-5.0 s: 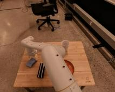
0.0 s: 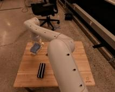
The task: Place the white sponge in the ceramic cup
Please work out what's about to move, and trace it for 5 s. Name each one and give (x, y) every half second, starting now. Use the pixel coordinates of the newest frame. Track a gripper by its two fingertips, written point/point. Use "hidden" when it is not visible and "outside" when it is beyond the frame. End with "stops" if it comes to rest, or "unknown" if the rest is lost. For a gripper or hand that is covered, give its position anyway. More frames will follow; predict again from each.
black office chair: (46, 12) (42, 11) (38, 11) (34, 10) (30, 10) (26, 9) (22, 9) (18, 8) (14, 8) (9, 7) (5, 6)
robot's right gripper: (39, 46)/(35, 46) (38, 46)/(33, 45) (39, 45)/(32, 44) (40, 45)/(34, 44) (39, 45)/(32, 44) (40, 45)/(33, 45) (40, 46)/(34, 45) (40, 46)/(34, 45) (41, 46)/(35, 45) (39, 45)/(33, 45) (41, 46)/(34, 46)

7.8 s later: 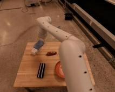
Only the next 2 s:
blue sponge: (39, 45) (44, 44) (49, 44) (54, 44) (59, 44)
robot's right gripper: (41, 43)/(40, 43) (50, 44)/(49, 44) (58, 44)/(57, 44) (64, 43)/(63, 43) (64, 43)/(60, 41)

